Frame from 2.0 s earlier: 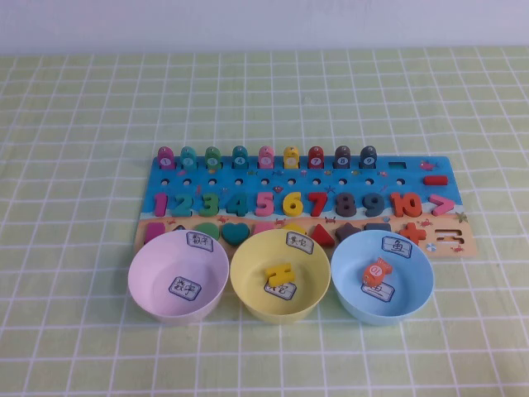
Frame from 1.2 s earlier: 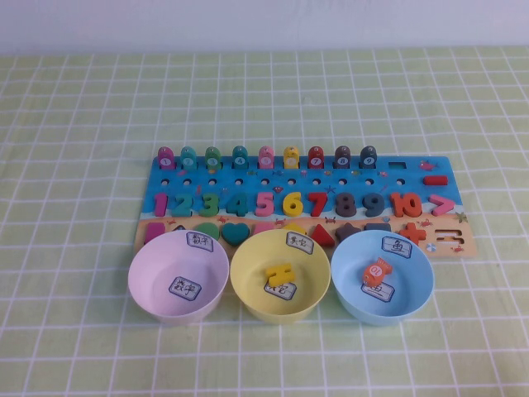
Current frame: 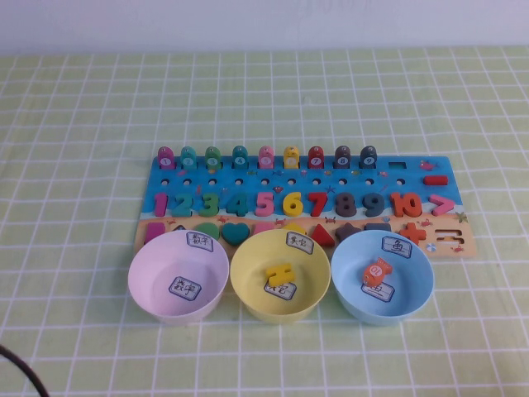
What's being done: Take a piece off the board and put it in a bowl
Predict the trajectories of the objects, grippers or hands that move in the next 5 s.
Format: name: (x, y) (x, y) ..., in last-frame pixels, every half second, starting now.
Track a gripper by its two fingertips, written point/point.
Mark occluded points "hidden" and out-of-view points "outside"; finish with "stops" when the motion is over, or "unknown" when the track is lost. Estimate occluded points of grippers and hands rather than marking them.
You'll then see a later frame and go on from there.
robot's left gripper: outside outside (46, 78)/(46, 78) (140, 115)/(156, 120) (140, 130)/(162, 134) (146, 150)/(167, 153) (152, 148)/(173, 150) (147, 145)/(168, 147) (146, 145)/(167, 147) (154, 159)/(169, 160) (155, 153)/(168, 154)

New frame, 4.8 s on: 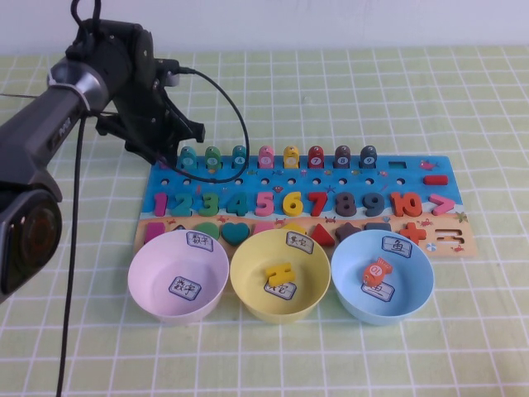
purple toy fish numbered 1: (165, 158) (158, 141) hidden hidden (394, 305) (394, 303) stops
robot's left gripper: (156, 157)/(168, 158) (151, 142)/(165, 143) (176, 65)/(190, 70) (323, 208)/(335, 219) (360, 272)/(377, 291) (350, 184)/(355, 190) (224, 250)/(224, 250) (82, 336)/(82, 336) (20, 338)/(21, 338) (51, 368)/(51, 369) outside

